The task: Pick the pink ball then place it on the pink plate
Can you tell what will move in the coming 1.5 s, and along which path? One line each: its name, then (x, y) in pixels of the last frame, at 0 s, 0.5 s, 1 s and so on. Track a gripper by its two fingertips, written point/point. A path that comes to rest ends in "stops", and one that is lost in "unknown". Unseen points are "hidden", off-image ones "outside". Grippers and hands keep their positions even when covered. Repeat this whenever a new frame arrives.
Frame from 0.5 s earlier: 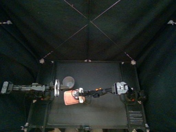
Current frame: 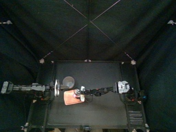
right gripper: (74, 90)/(75, 98) (86, 87)/(86, 94) (94, 86)/(93, 93) (101, 86)/(101, 93)

